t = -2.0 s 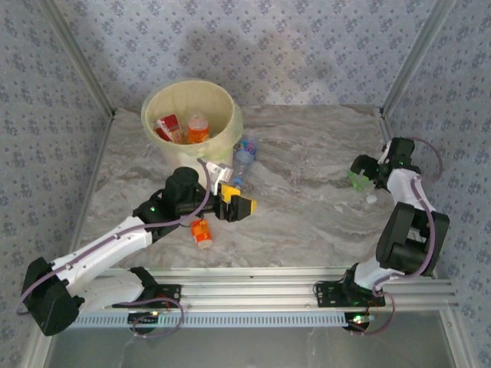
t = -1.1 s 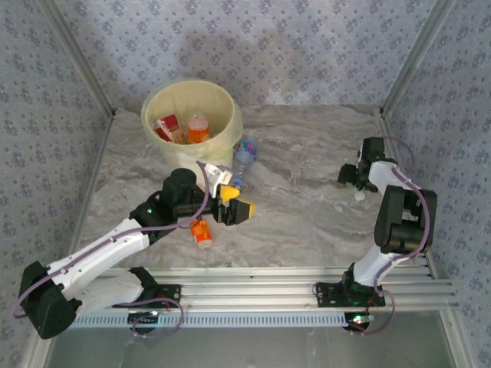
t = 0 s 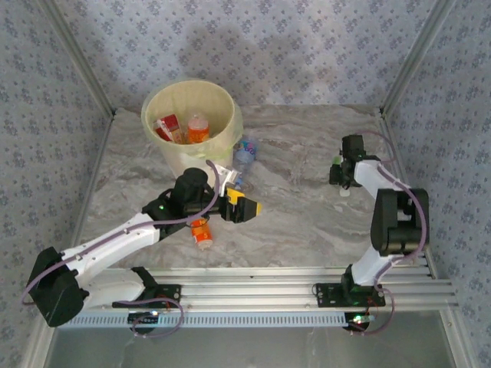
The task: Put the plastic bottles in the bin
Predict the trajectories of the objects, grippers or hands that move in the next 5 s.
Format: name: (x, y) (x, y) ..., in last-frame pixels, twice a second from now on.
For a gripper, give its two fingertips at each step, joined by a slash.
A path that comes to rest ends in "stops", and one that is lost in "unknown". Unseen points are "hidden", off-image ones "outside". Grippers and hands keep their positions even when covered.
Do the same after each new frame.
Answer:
clear bottle with green label: (341, 170) (312, 166) (281, 181) (276, 180) (274, 178) (258, 138) (211, 96) (187, 88) (183, 95) (183, 102) (183, 110)
robot's left gripper: (245, 194)/(261, 202) (254, 176)/(271, 177) (263, 165)/(280, 164) (264, 166)/(276, 163) (265, 164)/(275, 162) (249, 122)/(259, 122) (192, 79)/(206, 78) (162, 71)/(175, 67) (167, 89)/(182, 83) (160, 92)/(181, 82) (140, 97)/(165, 89)
robot's right gripper: (337, 175)/(352, 176) (309, 170)/(323, 170) (277, 188)/(289, 183) (271, 190)/(283, 185) (265, 193)/(283, 185) (268, 193)/(290, 179) (271, 189)/(295, 178) (274, 181)/(299, 176) (267, 178)/(289, 179) (259, 169)/(276, 173) (254, 167)/(268, 172)

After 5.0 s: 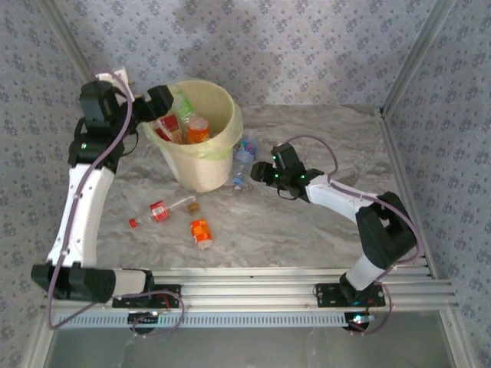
water bottle with blue label: (244, 159) (244, 159) (244, 159) (244, 160) (252, 156) (270, 147) (276, 144) (261, 150) (248, 156) (246, 155) (221, 124)
robot's left gripper: (140, 97)/(165, 88) (170, 155)/(195, 156) (181, 176)/(202, 180) (189, 186)/(208, 190) (199, 188)/(219, 192) (212, 186)/(230, 187) (224, 164)/(241, 164) (234, 145)/(247, 144) (239, 139)/(249, 137) (238, 137)/(245, 134) (210, 108)/(219, 105)
robot's right gripper: (254, 167)/(268, 172) (242, 169)/(254, 173) (231, 174)/(244, 178) (235, 174)/(245, 178) (245, 177)/(252, 179) (270, 171)/(277, 172) (277, 171)/(284, 170) (265, 178)/(272, 175) (255, 188)/(261, 184) (252, 187)/(259, 183) (250, 190)/(269, 175)

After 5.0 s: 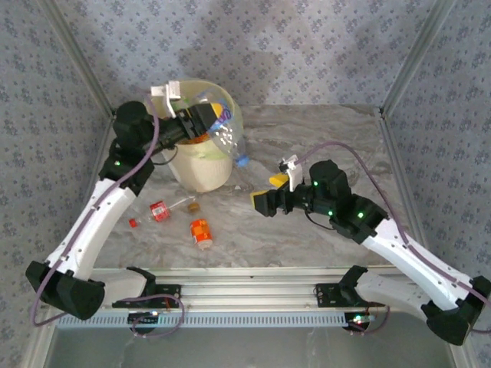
water bottle with blue label: (221, 124) (202, 96) (196, 90) (206, 104) (218, 117) stops
bottle with orange label and gold cap: (199, 228) (199, 228) (199, 228) (199, 228) (199, 228) (199, 228) (199, 228) (199, 228) (199, 228) (202, 227) (213, 223)
robot's left gripper: (210, 107)/(219, 104) (183, 67)/(199, 64) (185, 74)/(201, 70) (182, 81)/(203, 75) (175, 74)/(199, 69) (166, 125)/(192, 125) (163, 178)/(187, 180) (165, 182)/(189, 185) (166, 181)/(189, 185) (167, 181)/(190, 184) (173, 185)/(193, 186)
robot's right gripper: (251, 190)/(269, 175) (255, 190)/(275, 173) (256, 189)/(277, 173) (257, 189)/(279, 174) (256, 189)/(278, 174) (242, 201)/(265, 191) (216, 224)/(241, 217) (193, 228)/(216, 222) (191, 233)/(212, 228) (190, 237)/(208, 232) (206, 233)/(221, 230)

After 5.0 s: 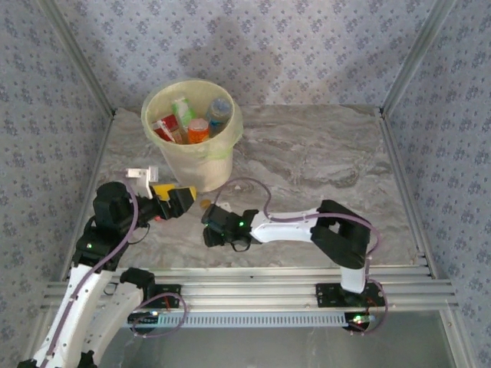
bottle with orange label and gold cap: (213, 223) (234, 206) (243, 194) (235, 194) (232, 193) (219, 159) (207, 125) (187, 90) (192, 77) (197, 82) (200, 90)
robot's left gripper: (173, 185)/(193, 186) (190, 190)/(205, 188) (205, 188)/(216, 183) (225, 189)/(234, 185) (228, 186)/(234, 184) (227, 178)/(233, 175) (200, 121)/(210, 118) (173, 79)/(187, 76) (182, 66)/(197, 64) (188, 76)/(205, 77) (184, 85)/(205, 85)
robot's right gripper: (207, 233)/(222, 230) (232, 218)/(247, 216) (237, 206)/(251, 201) (229, 207)/(242, 201) (226, 207)/(239, 200) (223, 206)/(240, 195) (229, 204)/(248, 190) (235, 203)/(256, 188) (244, 200)/(266, 184) stops

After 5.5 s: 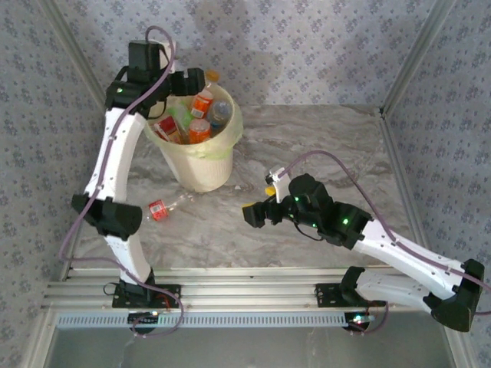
clear cola bottle with red label: (162, 209) (162, 209) (162, 209) (162, 209) (162, 209) hidden hidden hidden (165, 195) stops
robot's left gripper: (171, 76)/(198, 75) (151, 143)/(182, 142) (150, 193)/(178, 191) (152, 198)/(180, 196) (152, 196)/(180, 199) (153, 193)/(180, 197) (157, 192)/(183, 198) (158, 199)/(185, 195) (156, 218)/(175, 198) (164, 209)/(171, 184) (168, 207)/(172, 184)
robot's right gripper: (242, 201)/(264, 186) (234, 206)/(255, 190) (230, 209)/(250, 193) (233, 212)/(253, 195) stops

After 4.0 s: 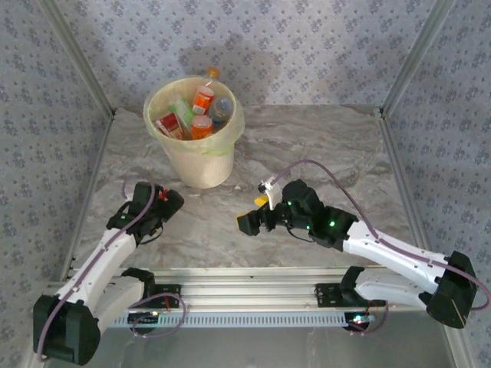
clear cola bottle with red label: (165, 195) (164, 195) (164, 195) (161, 193) (151, 186) (122, 156) (119, 100) (158, 83) (178, 92) (184, 99) (192, 107)
robot's left gripper: (156, 218)/(175, 198) (164, 209)/(171, 184) (168, 207)/(172, 184) (167, 203)/(169, 187) (153, 192)/(158, 178) (116, 165)/(128, 154) (109, 105)/(126, 97) (150, 77)/(167, 77) (171, 92)/(187, 93) (172, 98)/(191, 100) (165, 89)/(193, 90)
robot's right gripper: (235, 213)/(254, 198) (234, 214)/(253, 198) (234, 214)/(253, 199) (234, 213)/(253, 198) (239, 210)/(259, 196) (251, 203)/(273, 190) (255, 202)/(276, 190) stops

